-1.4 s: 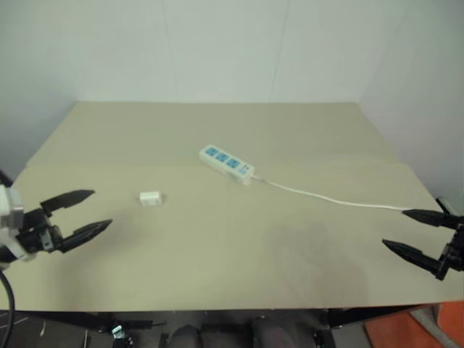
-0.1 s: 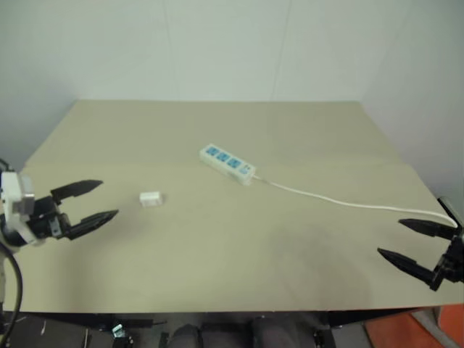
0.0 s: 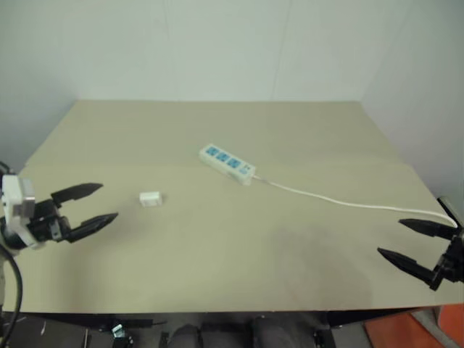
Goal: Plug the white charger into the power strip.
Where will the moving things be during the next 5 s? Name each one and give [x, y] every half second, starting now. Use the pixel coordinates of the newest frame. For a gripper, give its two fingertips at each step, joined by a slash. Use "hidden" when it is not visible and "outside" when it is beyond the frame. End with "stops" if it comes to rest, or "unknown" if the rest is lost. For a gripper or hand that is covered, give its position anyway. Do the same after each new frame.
white power strip with blue sockets: [227, 164] [227, 164] [227, 164] [227, 164] [227, 164] [227, 164] [230, 179] [233, 199] stops
left gripper: [103, 185]/[118, 213] [104, 174]/[117, 203] [105, 163]/[115, 194] [106, 154]/[116, 187] [114, 165]/[126, 199] [122, 175]/[136, 212] [125, 169]/[139, 206] [128, 164]/[141, 200] [130, 161]/[143, 197] stops
right gripper: [398, 221]/[377, 249] [389, 214]/[367, 242] [380, 208]/[357, 235] [359, 191]/[337, 216] [317, 188]/[304, 202] [276, 185]/[272, 189] [277, 205]/[274, 210] [279, 232]/[276, 239] [272, 222]/[260, 234] [264, 211]/[245, 225] [258, 208]/[237, 221]

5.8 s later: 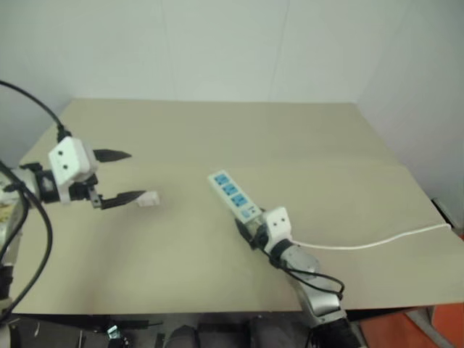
white charger: [149, 199] [149, 199] [149, 199] [149, 199] [149, 199] [146, 198] [144, 197] [160, 192] [187, 185] [210, 188] [214, 219]
white power strip with blue sockets: [235, 199] [222, 220] [210, 239] [204, 241] [202, 239] stops
left gripper: [132, 155]/[146, 191] [156, 152]/[163, 187] [168, 157]/[165, 188] [161, 180]/[154, 205] [158, 186]/[151, 209] [155, 191]/[149, 212] [153, 193]/[149, 207] [167, 185]/[166, 195] [191, 172]/[192, 182] [213, 172]/[215, 183] [222, 206]/[222, 218]
right gripper: [257, 208]/[235, 218] [251, 219]/[236, 240] [241, 226]/[236, 255] [235, 226]/[231, 256] [234, 225]/[228, 255] stops

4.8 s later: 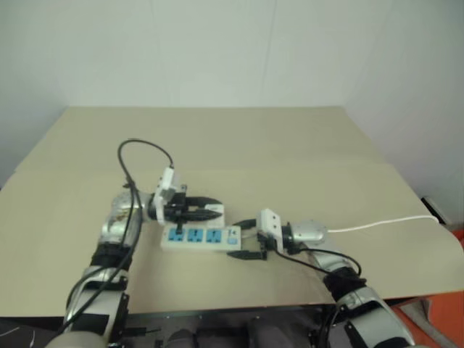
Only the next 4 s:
white charger: [215, 216] [213, 224] [213, 231] [213, 234] [213, 237] [212, 238] [212, 238] [214, 238] [219, 237]
left gripper: [222, 203]/[223, 215] [222, 211]/[221, 223] [223, 218]/[221, 229] [222, 222]/[221, 234] [221, 226]/[221, 239] [221, 229]/[220, 246] [214, 225]/[213, 258] [196, 215]/[196, 247] [162, 198]/[170, 230]
right gripper: [232, 225]/[226, 253] [232, 225]/[226, 253] [232, 225]/[226, 253] [232, 226]/[227, 254] [233, 227]/[227, 255] [233, 228]/[228, 257] [232, 228]/[228, 257] [233, 228]/[229, 257] [240, 227]/[236, 257]

